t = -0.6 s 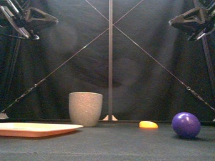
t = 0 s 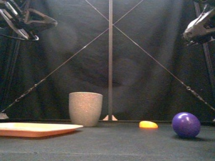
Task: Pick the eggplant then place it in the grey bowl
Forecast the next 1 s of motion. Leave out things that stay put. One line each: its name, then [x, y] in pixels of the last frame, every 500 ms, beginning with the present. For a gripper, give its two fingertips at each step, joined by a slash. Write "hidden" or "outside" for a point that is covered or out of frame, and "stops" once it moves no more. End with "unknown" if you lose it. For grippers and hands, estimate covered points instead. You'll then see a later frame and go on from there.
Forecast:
right gripper: [183, 38]/[186, 36] [167, 87]/[196, 78] [170, 117]/[203, 119]

